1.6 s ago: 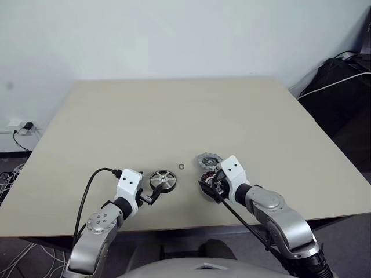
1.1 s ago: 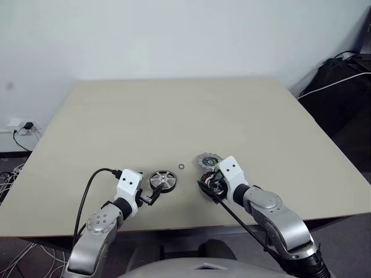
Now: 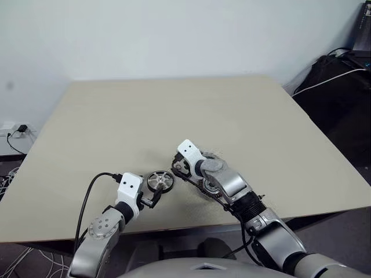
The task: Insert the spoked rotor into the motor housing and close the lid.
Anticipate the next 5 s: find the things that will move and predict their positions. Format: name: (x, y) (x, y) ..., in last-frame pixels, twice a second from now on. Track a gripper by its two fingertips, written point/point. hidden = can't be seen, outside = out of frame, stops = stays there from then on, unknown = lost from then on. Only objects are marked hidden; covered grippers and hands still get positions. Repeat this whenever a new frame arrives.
small metal ring: (179, 166) (179, 166) (179, 166) (178, 166) hidden hidden hidden (209, 182) stops
right gripper: (172, 169)/(184, 162) (172, 170)/(183, 163) (172, 172)/(183, 163) (174, 168)/(179, 164) (172, 161)/(175, 158) (183, 165)/(186, 163) (202, 178)/(205, 175) (208, 184)/(210, 181) (210, 184)/(213, 181) (210, 186)/(214, 181) (207, 190)/(219, 178)

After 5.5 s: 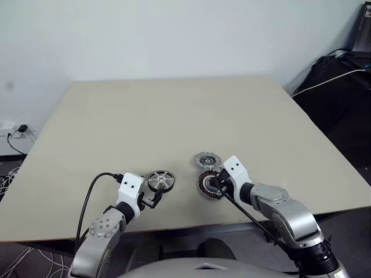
left gripper: (143, 176)/(164, 186) (143, 176)/(164, 186) (143, 176)/(164, 186) (143, 176)/(164, 186) (141, 175)/(163, 185) (139, 174)/(162, 184) (139, 174)/(162, 184) (134, 173)/(157, 179) (133, 177)/(153, 175) (143, 187)/(159, 179) (151, 186)/(161, 178)
right gripper: (210, 181)/(213, 179) (209, 181)/(212, 179) (207, 175)/(210, 173) (207, 178)/(210, 176) (206, 173)/(209, 171) (209, 177)/(211, 175) (210, 184)/(212, 182) (211, 179)/(213, 177) (210, 171)/(212, 168) stops

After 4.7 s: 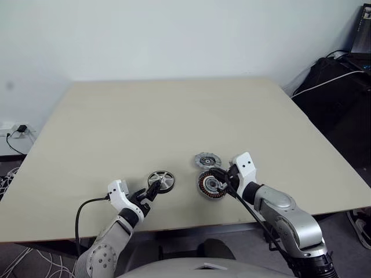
spoked rotor: (161, 181) (161, 181) (161, 181) (160, 181) (159, 182) (159, 182) (162, 180) (162, 179) (159, 173) (154, 167) (174, 160)
left gripper: (146, 189)/(161, 180) (155, 185)/(161, 178) (153, 183)/(156, 179) (149, 177)/(150, 174) (143, 171)/(145, 167) (141, 177)/(149, 169) (149, 183)/(159, 174) (157, 177)/(162, 171) (154, 172)/(157, 167) (147, 168)/(150, 164) (165, 162)/(168, 159)

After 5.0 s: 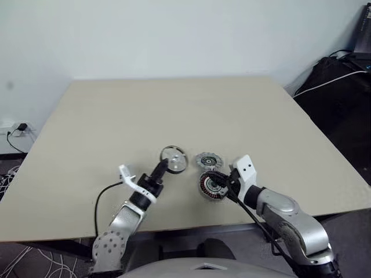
spoked rotor: (174, 160) (194, 162) (203, 171) (210, 178) (216, 184) (218, 181) (218, 183) (216, 183) (214, 185) (215, 186) (217, 186)
grey motor lid with circuit board: (209, 161) (209, 161) (209, 161) (210, 161) (210, 162) (210, 162) (211, 162) (213, 162) (214, 163) (217, 163) (220, 164)
left gripper: (165, 162)/(168, 159) (185, 163)/(187, 159) (194, 171)/(196, 168) (200, 177)/(202, 174) (206, 183)/(209, 180) (208, 179)/(211, 176) (209, 180)/(216, 174) (200, 176)/(212, 169) (178, 164)/(195, 166) (162, 164)/(174, 169) (157, 175)/(160, 175)
right gripper: (206, 174)/(209, 171) (221, 180)/(224, 178) (233, 197)/(236, 195) (233, 196)/(236, 194) (232, 195)/(235, 193) (232, 194)/(235, 193) (232, 194)/(235, 193) (230, 189)/(233, 188) (224, 177)/(227, 175) (218, 172)/(221, 171) (216, 178)/(219, 176)

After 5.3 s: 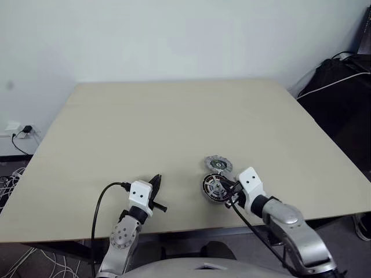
spoked rotor: (216, 186) (218, 187) (218, 187) (218, 187) (218, 187) (216, 186) (214, 180) (212, 175) (211, 176) (207, 177) (202, 178)
round motor housing with copper coils: (216, 188) (218, 189) (218, 189) (218, 189) (218, 189) (216, 188) (214, 182) (212, 177) (211, 177) (207, 178) (202, 180)
grey motor lid with circuit board: (219, 164) (220, 165) (221, 165) (221, 165) (220, 166) (221, 166) (226, 166) (230, 166) (232, 170) (231, 175) (230, 181)
right gripper: (220, 181)/(223, 178) (222, 186)/(225, 180) (225, 194)/(228, 185) (227, 198)/(229, 187) (223, 196)/(226, 186) (221, 194)/(224, 186) (217, 189)/(221, 181) (212, 183)/(217, 177) (209, 184)/(214, 177) (200, 184)/(208, 175) (192, 185)/(202, 174)

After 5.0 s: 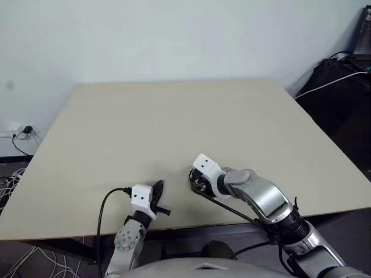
grey motor lid with circuit board: (230, 181) (231, 189) (231, 191) (231, 191) (231, 191) (231, 191) (232, 190) (232, 184) (232, 184) (230, 181) (229, 177)
left gripper: (160, 180)/(163, 180) (158, 178)/(161, 178) (156, 176)/(159, 177) (152, 176)/(156, 176) (152, 178)/(156, 179) (157, 174)/(159, 175) (168, 164)/(171, 165) stops
right gripper: (192, 185)/(202, 174) (202, 181)/(211, 172) (216, 177)/(221, 172) (230, 186)/(232, 183) (233, 203)/(232, 198) (226, 208)/(224, 203) (224, 206)/(222, 202) (230, 200)/(229, 196) (229, 198)/(227, 193) (225, 200)/(223, 196) (222, 202)/(220, 198)

